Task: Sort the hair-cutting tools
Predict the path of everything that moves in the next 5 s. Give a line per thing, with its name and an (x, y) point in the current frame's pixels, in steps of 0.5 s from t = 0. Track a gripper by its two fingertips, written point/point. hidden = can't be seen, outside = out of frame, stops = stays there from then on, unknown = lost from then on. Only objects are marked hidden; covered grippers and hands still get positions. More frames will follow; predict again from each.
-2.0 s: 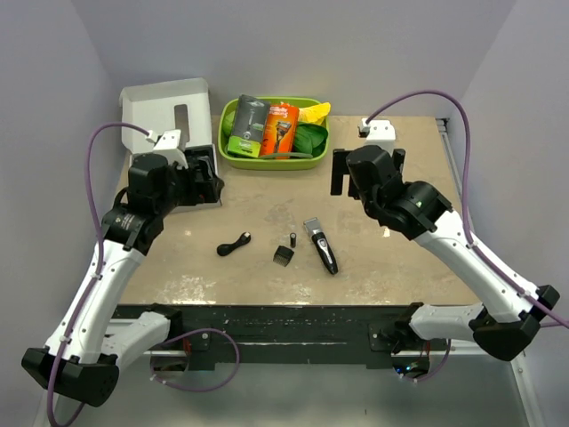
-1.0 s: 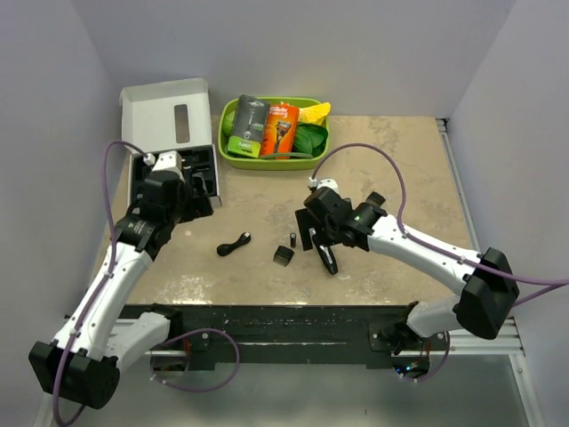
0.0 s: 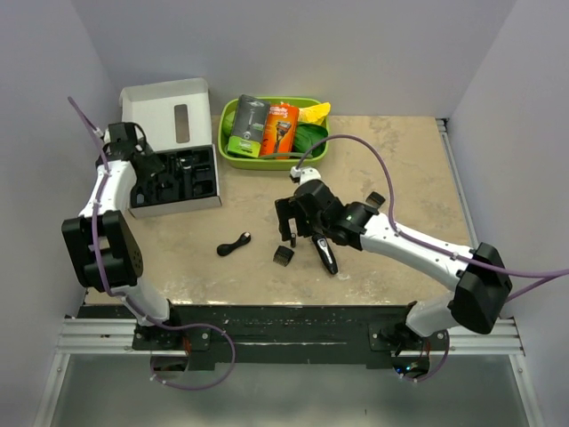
white box with black tray: (172, 149) (172, 149) (172, 149) (172, 149) (172, 149) (169, 158) (168, 163) (169, 171) (174, 183) (180, 188) (191, 191)
robot's left gripper: (129, 187)/(154, 172) (116, 170)/(142, 159) (118, 175)/(144, 166) (125, 180)/(143, 175) (130, 181)/(136, 179) (134, 198)/(138, 196) (131, 186)/(134, 184) (131, 188)/(134, 185) (143, 221)/(146, 219) (160, 234)/(162, 232) (178, 237)/(180, 235)
robot's right gripper: (281, 229)/(310, 219) (279, 236)/(308, 225) (275, 234)/(303, 225) (276, 239)/(304, 229) (273, 244)/(300, 234) (274, 251)/(302, 240) (274, 254)/(303, 242) (272, 255)/(301, 244) (268, 255)/(297, 244) (270, 253)/(300, 242) (282, 250)/(314, 242)

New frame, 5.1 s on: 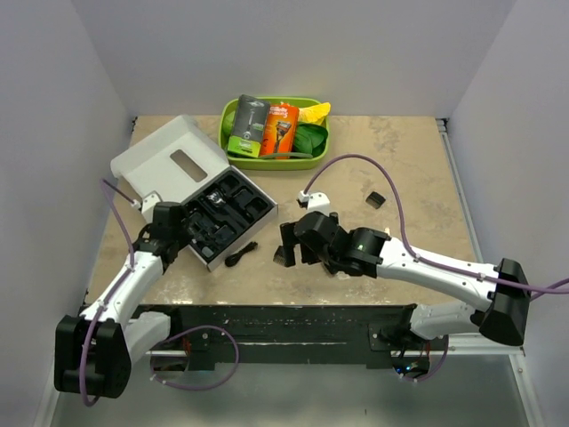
black and silver hair clipper: (321, 246) (321, 246) (321, 246) (321, 246) (321, 233) (297, 216) (252, 209) (235, 207) stops
robot's left gripper: (181, 238)/(183, 236) (176, 248)/(196, 234) (173, 225)/(198, 211) (181, 226)/(207, 216) (183, 225)/(210, 217) (185, 220)/(211, 213) stops
robot's right gripper: (285, 252)/(317, 243) (310, 236)/(341, 233) (309, 246)/(337, 236) (309, 248)/(330, 238) (319, 244)/(329, 239) (287, 182)/(298, 176) (239, 210)/(246, 201) (226, 201)/(233, 193) (225, 205)/(232, 197) stops

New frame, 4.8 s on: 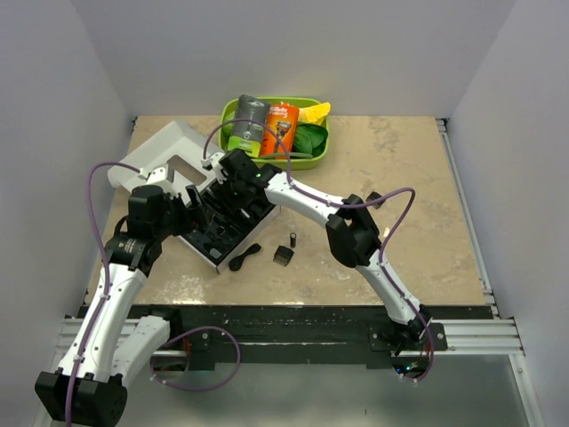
robot's left gripper: (187, 217)/(213, 211) (187, 217)/(213, 211) (187, 217)/(214, 211) (186, 217)/(212, 211) (185, 215)/(212, 209) (187, 212)/(214, 207) (187, 212)/(214, 207) (187, 212)/(214, 207) (188, 213)/(214, 208) (187, 213)/(214, 208) (182, 202)/(209, 196)
robot's right gripper: (227, 207)/(235, 199) (224, 207)/(236, 195) (235, 201)/(240, 196) (277, 214)/(286, 208) (296, 240)/(308, 234) (293, 242)/(305, 236) (289, 245)/(301, 240) (287, 241)/(296, 236) (289, 235)/(293, 232) (256, 187)/(260, 184) (231, 203)/(234, 199)

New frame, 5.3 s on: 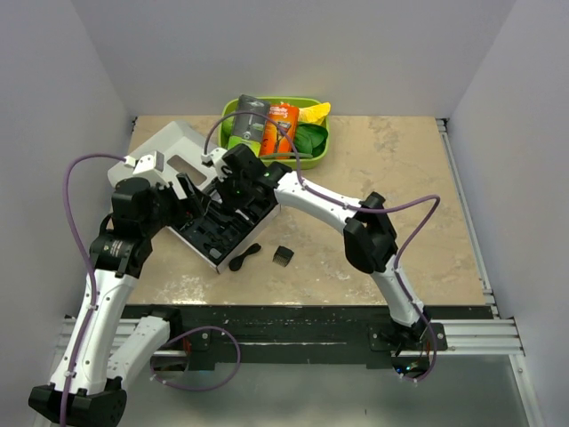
robot's right gripper: (226, 205)/(229, 202) (216, 210)/(219, 206) (214, 208)/(218, 205) (212, 208)/(215, 204) (212, 206)/(215, 203) (208, 204)/(211, 201) (206, 204)/(211, 200) (207, 208)/(215, 201) (208, 199)/(210, 197) (206, 195)/(206, 195) (209, 202)/(209, 202)

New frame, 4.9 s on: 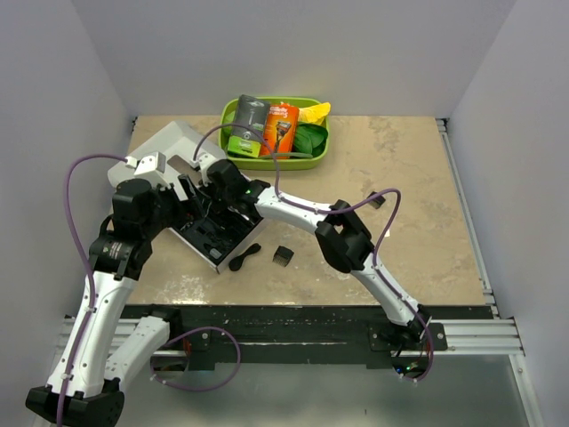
robot's left gripper: (182, 203)/(210, 198) (182, 203)/(209, 198) (182, 203)/(209, 198) (180, 203)/(208, 198) (177, 200)/(205, 195) (179, 200)/(207, 195) (183, 211)/(211, 207) (185, 212)/(212, 208) (187, 213)/(214, 210) stops
robot's right gripper: (209, 202)/(209, 202) (209, 202)/(209, 202) (209, 204)/(209, 204) (220, 208)/(220, 207) (251, 205)/(261, 200) (277, 236)/(297, 232) (272, 237)/(300, 242) (270, 248)/(299, 258) (270, 251)/(297, 261) (275, 248)/(297, 256) (278, 247)/(293, 252)

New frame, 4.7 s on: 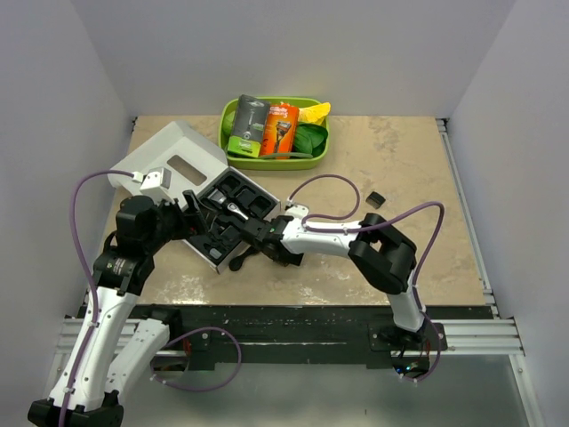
robot's left gripper: (189, 215)/(215, 212) (189, 215)/(215, 212) (188, 216)/(215, 212) (187, 211)/(214, 207) (174, 207)/(202, 200) stops
robot's right gripper: (278, 248)/(297, 254) (279, 247)/(294, 251) (281, 244)/(297, 244) (261, 222)/(277, 217) (232, 221)/(245, 211) (223, 223)/(235, 212) (220, 223)/(231, 212) (221, 230)/(232, 218) (222, 233)/(237, 216) (222, 231)/(238, 214) (229, 213)/(229, 213)

